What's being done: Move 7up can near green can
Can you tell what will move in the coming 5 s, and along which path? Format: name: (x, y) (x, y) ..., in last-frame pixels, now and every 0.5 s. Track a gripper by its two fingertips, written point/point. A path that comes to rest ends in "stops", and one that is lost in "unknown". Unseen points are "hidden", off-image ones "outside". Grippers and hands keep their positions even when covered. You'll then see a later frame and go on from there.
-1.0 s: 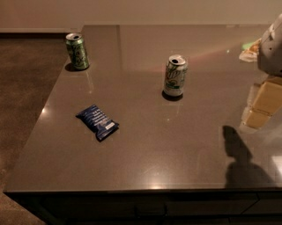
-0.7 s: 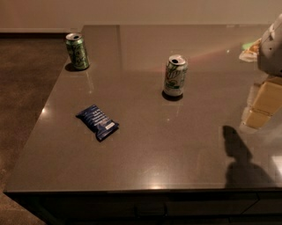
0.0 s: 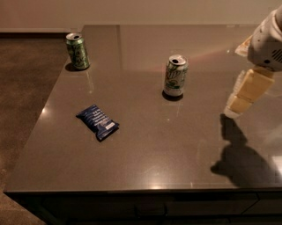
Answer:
white and green 7up can: (175, 76) (175, 76) (175, 76) (175, 76) (175, 76) (175, 76) (175, 76) (175, 76) (174, 75) (167, 66) (158, 55)
robot gripper: (230, 115)/(237, 51) (218, 100)/(233, 46) (208, 88)/(230, 43) (199, 84)/(223, 44) (186, 82)/(211, 45) (178, 82)/(201, 46) (171, 83)/(193, 49) (170, 79)/(182, 59) (168, 76)/(177, 62) (162, 67)/(171, 53) (152, 55)/(162, 41)

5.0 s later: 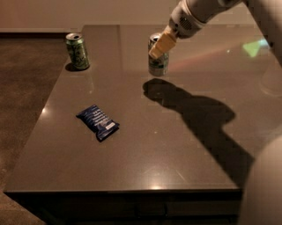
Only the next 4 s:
white and green 7up can: (158, 55) (144, 46) (130, 42) (118, 43) (108, 46) (101, 50) (95, 53) (92, 55) (92, 56)
robot gripper: (152, 55)/(162, 41) (137, 46)/(147, 33) (124, 42)/(134, 29) (111, 42)/(121, 29) (100, 45)/(111, 33) (92, 49)/(103, 36) (86, 52)/(97, 40) (83, 55)/(94, 42) (82, 57)/(93, 43)

